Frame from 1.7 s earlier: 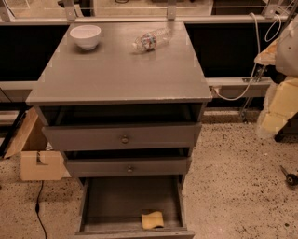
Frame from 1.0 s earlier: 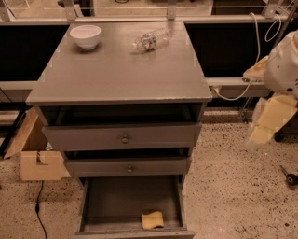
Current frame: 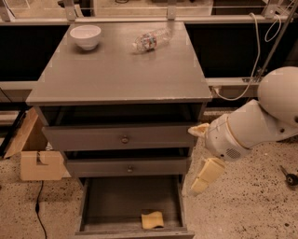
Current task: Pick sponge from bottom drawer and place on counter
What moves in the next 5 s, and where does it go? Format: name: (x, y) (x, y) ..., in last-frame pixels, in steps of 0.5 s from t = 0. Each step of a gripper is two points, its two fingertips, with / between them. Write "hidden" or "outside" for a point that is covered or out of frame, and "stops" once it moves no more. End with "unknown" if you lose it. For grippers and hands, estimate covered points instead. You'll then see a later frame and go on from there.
robot gripper with yellow fingers: (188, 131)/(193, 193) (195, 147)/(195, 205) (191, 159)/(189, 213) (183, 169)/(180, 219) (175, 179)/(171, 225) (175, 183)/(172, 226) (171, 187)/(169, 227) (167, 191)/(166, 228) (165, 191)/(164, 226) (162, 190)/(163, 225) (158, 191)/(160, 225)

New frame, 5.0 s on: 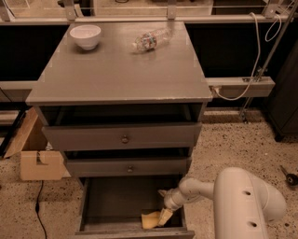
yellow sponge: (152, 220) (152, 220) (152, 220) (152, 217) (151, 210) (152, 207) (159, 204) (165, 202) (165, 202) (171, 190) (177, 176)
robot gripper with yellow fingers: (158, 191)/(160, 225) (154, 194)/(156, 227) (152, 197)/(154, 228) (151, 199)/(152, 225) (149, 202)/(150, 218) (150, 199)/(151, 215) (156, 196)/(157, 212) (162, 193)/(163, 211) (162, 192)/(163, 211) (167, 180)/(168, 200) (172, 165)/(173, 187)

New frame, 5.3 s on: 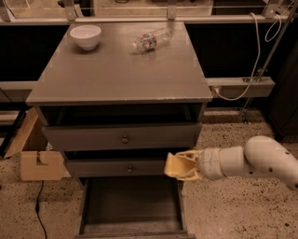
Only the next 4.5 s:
yellow sponge: (181, 166) (181, 163) (182, 143) (183, 115) (183, 86) (175, 67) (168, 55) (160, 58) (156, 68) (157, 69)
robot gripper with yellow fingers: (176, 155)/(177, 178) (176, 151)/(178, 175) (177, 131)/(178, 155) (179, 102)/(178, 127) (180, 74)/(179, 99) (172, 54)/(170, 78) (165, 43)/(163, 64) (158, 45)/(155, 66) (152, 45)/(153, 75) (164, 31)/(163, 75)

